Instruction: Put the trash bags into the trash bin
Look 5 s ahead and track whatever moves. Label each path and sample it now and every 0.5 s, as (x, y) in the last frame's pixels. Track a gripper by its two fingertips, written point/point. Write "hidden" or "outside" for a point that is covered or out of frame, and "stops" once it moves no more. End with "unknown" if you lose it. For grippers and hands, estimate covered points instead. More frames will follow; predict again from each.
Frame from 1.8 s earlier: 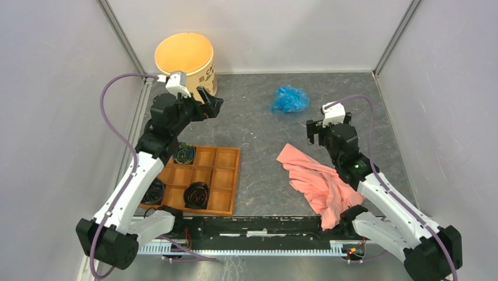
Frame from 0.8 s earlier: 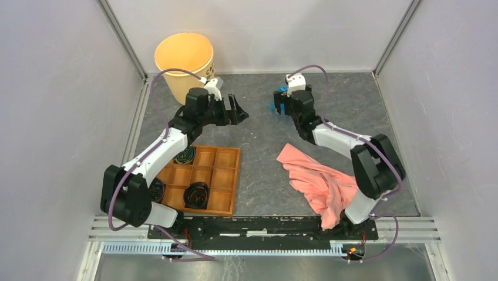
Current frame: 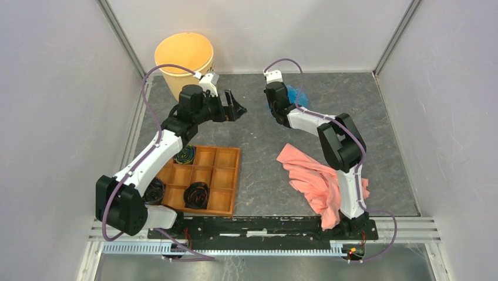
blue plastic trash bag: (289, 99) (258, 106) (264, 135) (265, 137) (266, 136) (267, 135) (250, 132) (227, 130) (231, 128) (243, 126) (256, 121)
robot's left gripper: (229, 110)/(246, 110) (223, 103)/(241, 104) (229, 110)/(246, 110) (242, 126)/(254, 124) (239, 125)/(249, 123) (244, 123)/(251, 120) (232, 105)/(232, 105) (236, 105)/(236, 105) (240, 111)/(240, 111) (243, 116)/(243, 116) (225, 100)/(232, 102)
robot's right gripper: (277, 96)/(277, 96) (275, 85)/(275, 85) (274, 114)/(274, 114) (271, 110)/(271, 110) (266, 112)/(266, 112) (267, 112)/(267, 112) (276, 107)/(281, 103) (273, 114)/(287, 100) (256, 112)/(264, 90) (254, 119)/(257, 96) (271, 88)/(271, 88)

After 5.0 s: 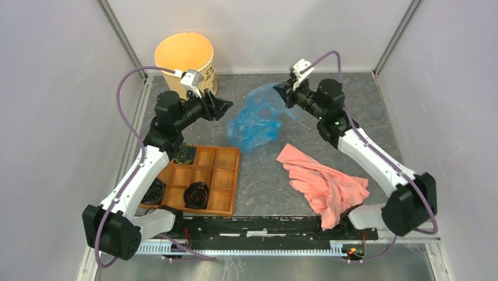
blue plastic trash bag: (258, 119) (276, 108) (282, 105) (280, 105) (277, 101) (271, 91) (265, 82) (262, 104) (261, 103) (261, 103) (249, 123)
robot's left gripper: (224, 100)/(233, 102) (242, 103)/(252, 111) (255, 128)/(264, 127) (274, 130)/(286, 127) (276, 113)/(276, 113) (248, 66)/(248, 66) (238, 99)/(238, 99) (235, 68)/(235, 68) (227, 103)/(227, 103) (224, 101)/(224, 101) (239, 102)/(239, 102)
robot's right gripper: (273, 86)/(273, 86) (285, 78)/(285, 78) (287, 77)/(287, 77) (285, 78)/(285, 78) (291, 79)/(291, 79) (290, 71)/(290, 71) (302, 92)/(302, 92) (293, 66)/(293, 66) (301, 96)/(301, 96) (306, 91)/(307, 90) (290, 113)/(310, 95)

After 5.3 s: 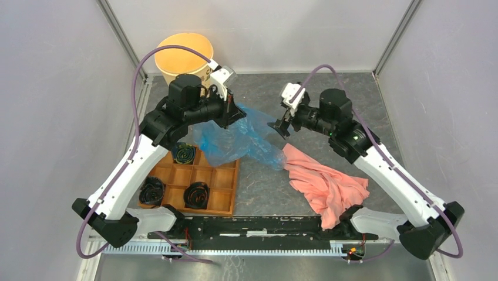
blue plastic trash bag: (237, 138) (247, 143) (265, 132) (283, 110) (296, 106) (298, 108) (290, 112) (289, 70) (264, 97) (275, 115) (296, 130)
robot's left gripper: (246, 113)/(246, 113) (249, 122)/(249, 122) (226, 101)/(246, 105) (265, 133)/(286, 141) (281, 136)/(301, 141) (296, 133)/(316, 138) (284, 128)/(284, 128) (264, 56)/(264, 56) (246, 127)/(246, 127) (244, 112)/(244, 112) (230, 113)/(250, 115)
robot's right gripper: (268, 123)/(281, 99) (253, 130)/(257, 109) (276, 92)/(276, 92) (295, 73)/(295, 73) (299, 72)/(299, 72) (301, 71)/(301, 71) (313, 86)/(313, 86) (313, 38)/(313, 38) (291, 101)/(291, 101) (300, 86)/(300, 86) (327, 89)/(327, 89)

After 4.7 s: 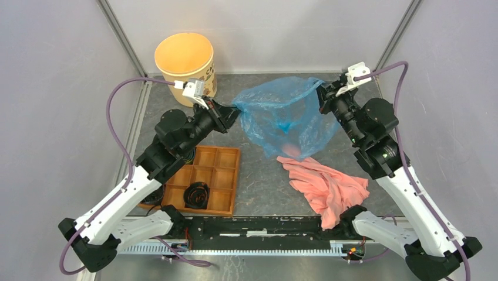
blue plastic trash bag: (287, 117) (304, 142) (313, 145) (317, 147) (317, 147) (317, 148) (321, 147) (328, 142) (338, 114) (316, 96) (298, 94)
yellow trash bin: (186, 69) (186, 69) (186, 69) (185, 71) (184, 75) (216, 89) (248, 106) (255, 113) stops
robot's left gripper: (243, 107)/(244, 107) (204, 87)/(229, 85) (203, 52)/(227, 50) (199, 57)/(213, 56) (210, 58)/(212, 58) (241, 72)/(241, 72) (279, 110)/(279, 110) (274, 110)/(281, 113) (245, 91)/(268, 100) (215, 92)/(239, 95) (209, 95)/(230, 98)
robot's right gripper: (315, 80)/(315, 80) (332, 96)/(332, 96) (324, 106)/(324, 106) (321, 107)/(321, 107) (321, 108)/(321, 108) (329, 106)/(329, 106) (347, 98)/(347, 98) (351, 89)/(351, 89) (347, 49)/(347, 49) (286, 16)/(286, 16) (286, 12)/(286, 12)

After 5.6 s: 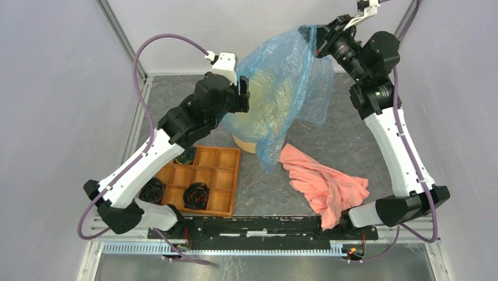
blue plastic trash bag: (279, 93) (274, 96) (270, 109) (265, 119) (265, 122) (268, 111) (269, 113) (270, 110) (272, 104) (270, 99) (258, 97)
robot's left gripper: (228, 90)/(248, 93) (246, 97)/(261, 98) (247, 103)/(262, 104) (221, 94)/(244, 95) (232, 117)/(244, 119) (246, 110)/(252, 110) (215, 97)/(237, 100) (271, 129)/(290, 151) (254, 114)/(275, 131) (241, 101)/(251, 105) (200, 108)/(207, 105)
robot's right gripper: (301, 27)/(301, 27) (299, 31)/(299, 31) (267, 68)/(267, 68) (251, 84)/(251, 84) (251, 93)/(251, 93) (256, 79)/(259, 78) (255, 83)/(270, 75) (270, 73)/(290, 61) (285, 82)/(301, 76) (288, 76)/(288, 76) (296, 84)/(296, 84)

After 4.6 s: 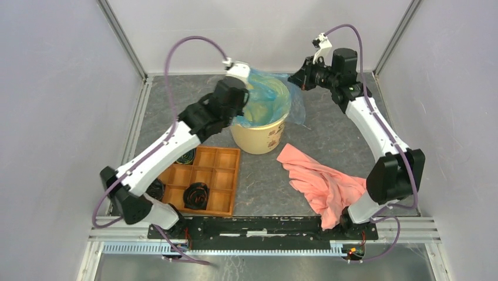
blue plastic trash bag: (268, 99) (255, 97) (252, 97) (253, 99) stops
robot's left gripper: (234, 98)/(238, 99) (200, 112)/(217, 106) (205, 73)/(226, 73) (223, 72)/(247, 79) (210, 74)/(222, 75) (209, 77)/(229, 77) (198, 100)/(217, 98) (199, 99)/(210, 97) (212, 96)/(212, 96) (216, 100)/(216, 100) (217, 119)/(218, 118)
robot's right gripper: (289, 78)/(289, 78) (296, 84)/(296, 84) (297, 86)/(297, 86) (299, 89)/(299, 89) (303, 101)/(303, 101) (286, 98)/(302, 86) (264, 79)/(277, 63) (273, 64)/(273, 64) (274, 69)/(274, 69) (278, 76)/(278, 76) (285, 87)/(297, 83)

